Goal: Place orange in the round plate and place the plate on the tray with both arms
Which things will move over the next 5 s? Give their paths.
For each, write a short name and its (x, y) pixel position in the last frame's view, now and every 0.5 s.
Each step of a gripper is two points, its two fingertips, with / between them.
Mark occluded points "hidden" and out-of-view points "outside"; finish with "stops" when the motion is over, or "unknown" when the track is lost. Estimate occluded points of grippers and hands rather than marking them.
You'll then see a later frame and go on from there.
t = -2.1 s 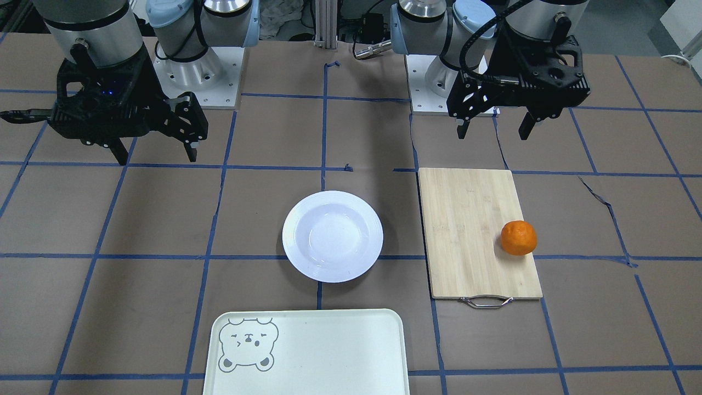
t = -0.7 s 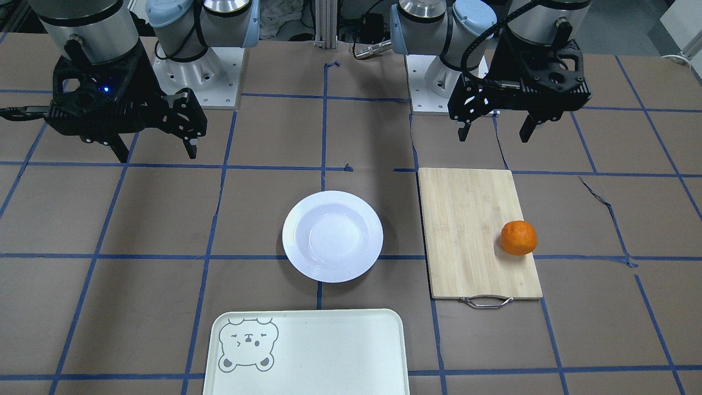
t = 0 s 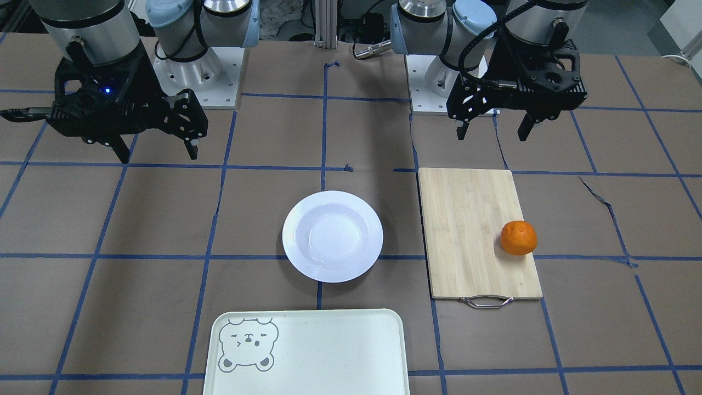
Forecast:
orange: (519, 238) (519, 238) (519, 238) (519, 238) (519, 238) (519, 238) (519, 238) (514, 244) (484, 247) (405, 239) (353, 235)
robot's left gripper: (517, 138)/(461, 137) (516, 134)/(460, 133) (506, 142)/(452, 139) (521, 189)/(470, 188) (538, 224)/(492, 225) (534, 236)/(493, 232) (538, 242)/(499, 236) (532, 243)/(500, 238) (506, 250)/(474, 250) (416, 236)/(386, 244) (358, 226)/(330, 238)
robot's right gripper: (193, 155)/(130, 158) (191, 156)/(129, 159) (190, 156)/(127, 159) (187, 153)/(125, 156) (185, 151)/(122, 154) (183, 152)/(121, 155) (183, 153)/(121, 155) (183, 153)/(121, 155) (183, 153)/(121, 155) (180, 154)/(118, 156) (171, 157)/(109, 158)

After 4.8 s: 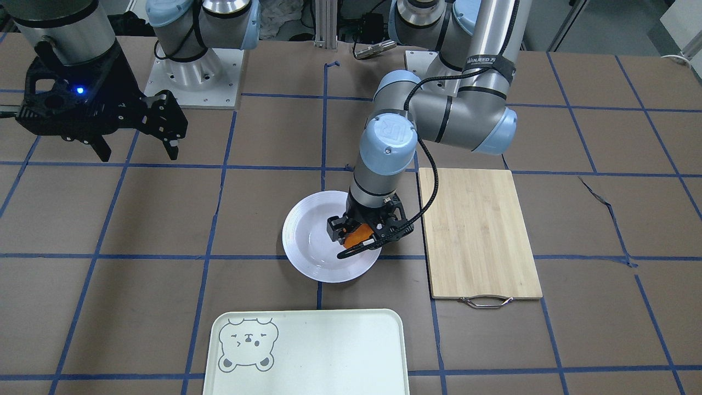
orange: (358, 234) (346, 238) (335, 241) (337, 239) stops
robot's left gripper: (371, 228)/(344, 240) (354, 227)/(325, 238) (366, 231)/(325, 237) (404, 181)/(355, 182) (456, 134)/(401, 128) (499, 139)/(443, 134) (503, 147)/(446, 141) stops
robot's right gripper: (174, 155)/(112, 157) (171, 158)/(110, 159) (183, 185)/(126, 186) (227, 219)/(182, 219) (274, 222)/(239, 223) (303, 222)/(270, 223) (308, 224)/(276, 224) (313, 224)/(282, 225) (317, 224)/(292, 224) (311, 225)/(301, 225) (308, 226)/(303, 226)

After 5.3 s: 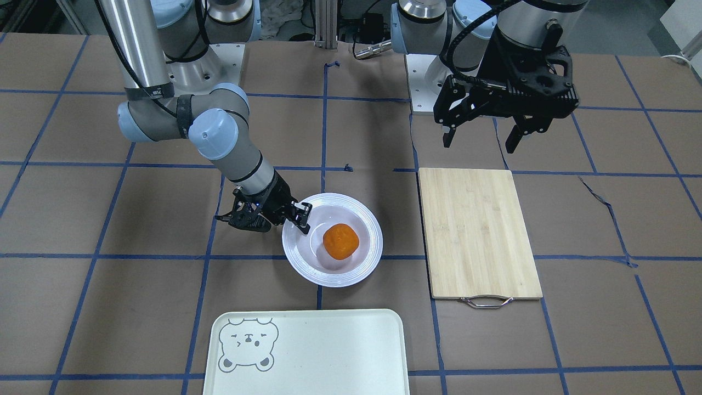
orange: (341, 241) (344, 286) (347, 331) (350, 376) (346, 381) (341, 386) stops
white round plate: (332, 239) (330, 279) (327, 319) (325, 359) (322, 367) (319, 374) stops
robot's right gripper: (307, 231)/(304, 230) (304, 239)/(302, 239) (298, 276)/(296, 275) (296, 349)/(293, 347) (288, 365)/(285, 363) (262, 358)/(242, 342) (187, 314)/(153, 301) (171, 201)/(126, 192) (180, 145)/(117, 146) (184, 143)/(122, 146) (185, 143)/(124, 146)

